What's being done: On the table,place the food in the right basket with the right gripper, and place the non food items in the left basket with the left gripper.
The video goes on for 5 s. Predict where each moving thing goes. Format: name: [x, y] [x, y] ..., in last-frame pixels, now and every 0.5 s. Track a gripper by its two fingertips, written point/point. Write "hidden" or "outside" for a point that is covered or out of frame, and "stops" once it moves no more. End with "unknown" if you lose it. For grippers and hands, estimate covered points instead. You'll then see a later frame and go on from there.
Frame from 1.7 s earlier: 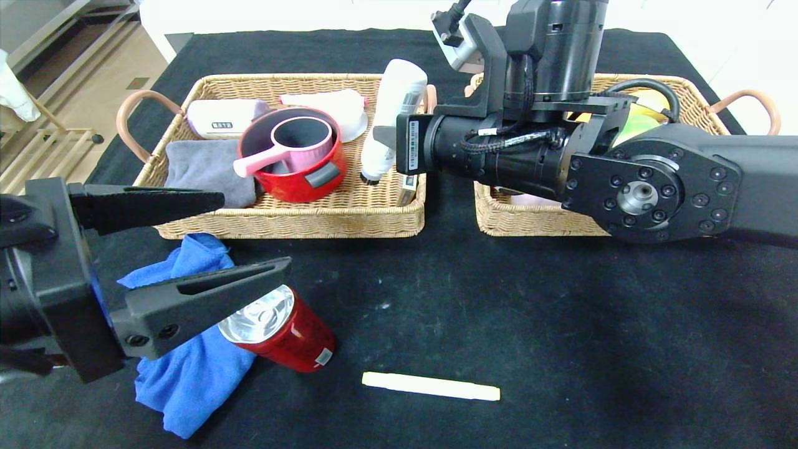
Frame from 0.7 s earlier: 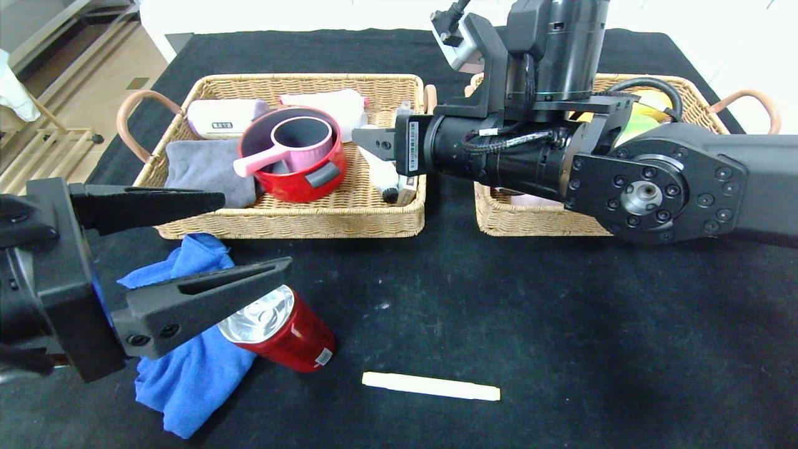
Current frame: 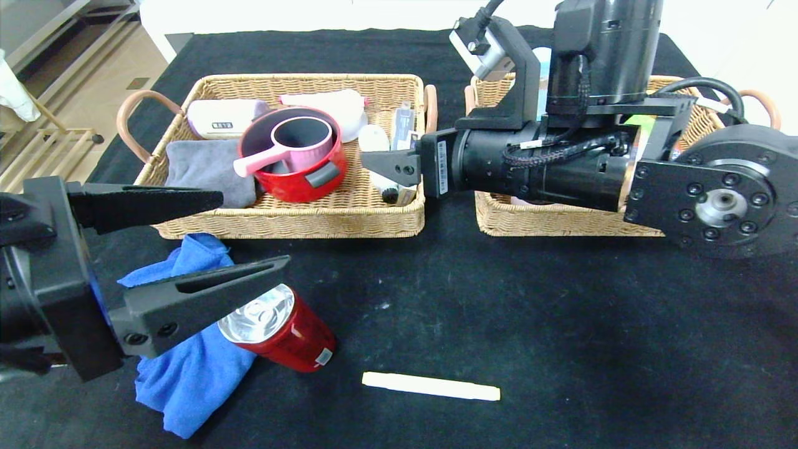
left gripper: [291, 258]/[223, 197] [289, 257]/[222, 197] [287, 256]/[220, 196] [283, 257]/[217, 197] [281, 262]/[214, 198] [280, 268]/[213, 201] [278, 279]/[212, 208] [272, 322]/[210, 245] [274, 364]/[218, 281] [279, 405]/[228, 316] [292, 413]/[238, 328]
right gripper: [360, 158]/[409, 131] [426, 189]/[473, 154] [468, 235]/[503, 181] [533, 269]/[555, 201] [583, 273]/[606, 207] [605, 260]/[642, 204] [624, 248]/[674, 202] [628, 247]/[676, 199] [627, 249]/[675, 200] stops

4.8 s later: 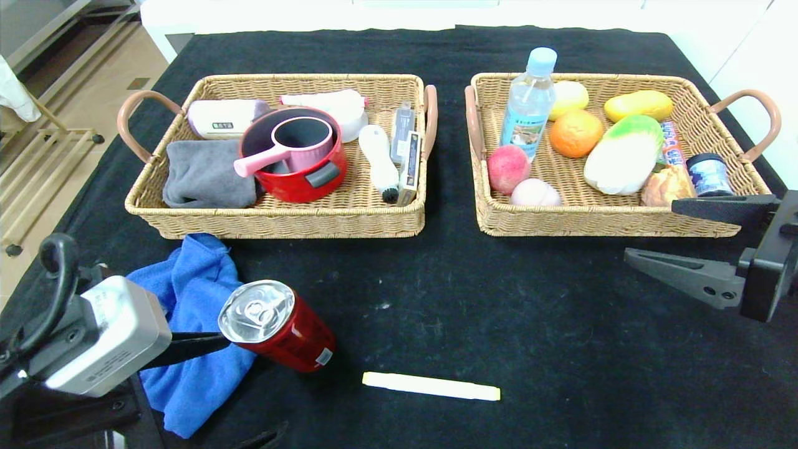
red soda can: [279, 327] [279, 327] [279, 327] [279, 327] [275, 322] [271, 309] [276, 291] [340, 255] [413, 250] [452, 251] [471, 258]
left gripper: [282, 430]/[234, 338] [308, 387]/[244, 314] [334, 343]/[253, 289] [334, 338]/[254, 286] [322, 328]/[259, 292] [320, 314]/[257, 280] [327, 297]/[263, 262] [389, 260]/[326, 228] [461, 255]/[398, 229] [496, 257]/[435, 235] [514, 262]/[453, 241]

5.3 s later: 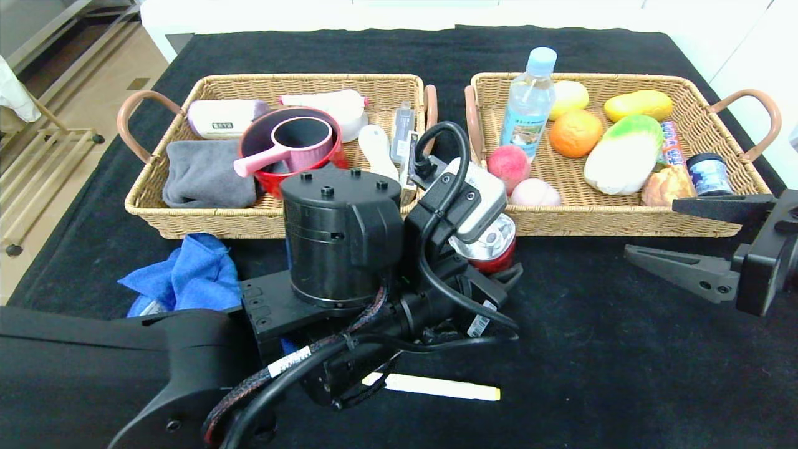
red soda can: [480, 262] [492, 270] [500, 271] stops
left gripper: [521, 266]/[461, 246] [531, 275]/[470, 253] [542, 287]/[453, 247] [553, 303]/[444, 257] [530, 328]/[415, 274] [455, 374]/[345, 314] [412, 410]/[337, 338] [409, 420]/[367, 351] [419, 417]/[394, 355] [423, 414]/[403, 357] [425, 413]/[408, 359]

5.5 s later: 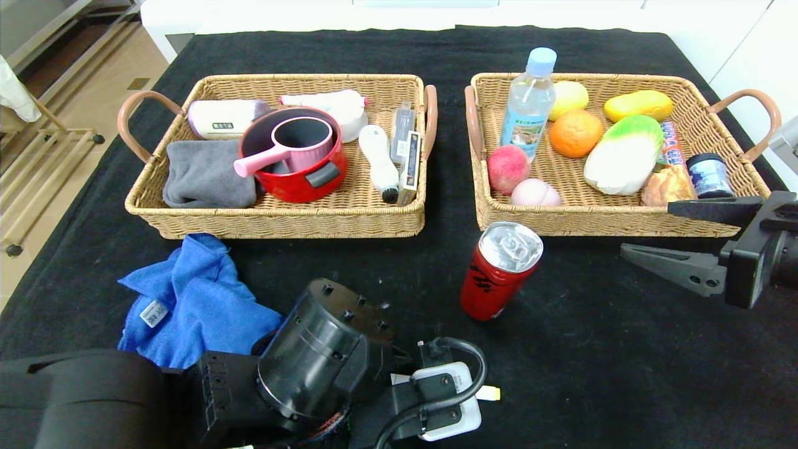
pale yellow highlighter pen: [431, 387] [432, 389] [432, 395] [435, 404] [434, 405] [432, 400] [425, 363] [417, 318] [390, 245] [347, 157] [329, 114]
left gripper: [426, 412]/[411, 360] [426, 410]/[414, 367] [425, 406]/[418, 385] [424, 412]/[421, 399] [422, 413]/[419, 400] [416, 410]/[412, 397] [405, 381]/[399, 367] [399, 345]/[389, 329] [377, 275]/[365, 257] [344, 182]/[333, 168] [332, 138]/[320, 128]

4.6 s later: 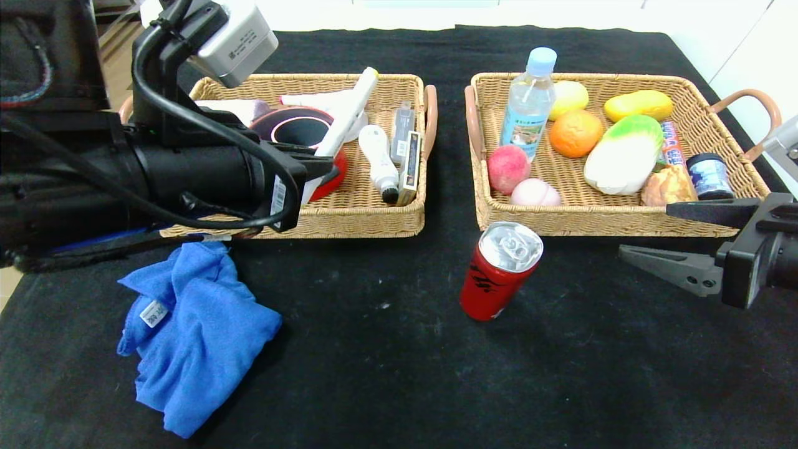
pale yellow highlighter pen: [338, 138] [328, 110] [327, 110] [352, 157] [356, 164] stops
left gripper: [337, 163]/[327, 151] [332, 133]/[319, 125] [332, 131]/[319, 122] [347, 133]/[318, 111] [348, 144]/[316, 117] [333, 166]/[299, 134] [290, 207]/[251, 171] [246, 248]/[203, 207] [237, 288]/[198, 241] [231, 328]/[197, 275] [242, 342]/[208, 287]

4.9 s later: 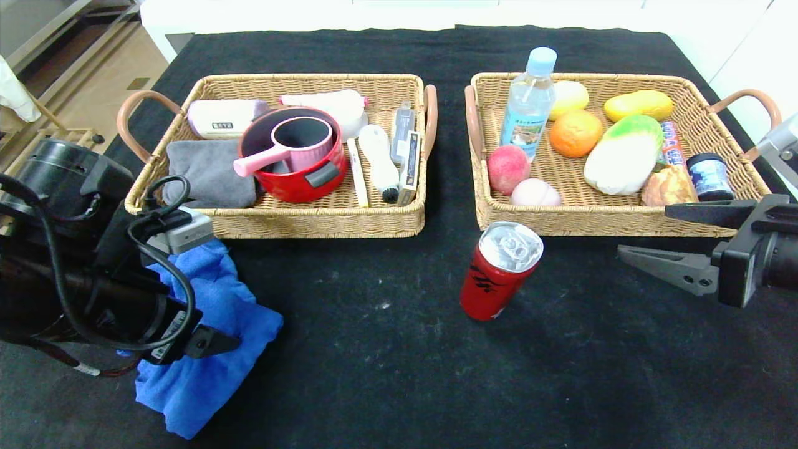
blue towel: [196, 333] [199, 334] [198, 334] [195, 333] [192, 330] [187, 323] [166, 301] [152, 254] [162, 185] [195, 131] [262, 112]
left gripper: [241, 342]/[207, 287] [249, 341]/[216, 290] [245, 335]/[220, 297] [234, 328]/[220, 306] [225, 321]/[217, 308] [214, 313]/[208, 299] [195, 287]/[190, 272] [175, 228]/[171, 215] [174, 157]/[170, 143] [207, 103]/[202, 90] [275, 81]/[270, 69]

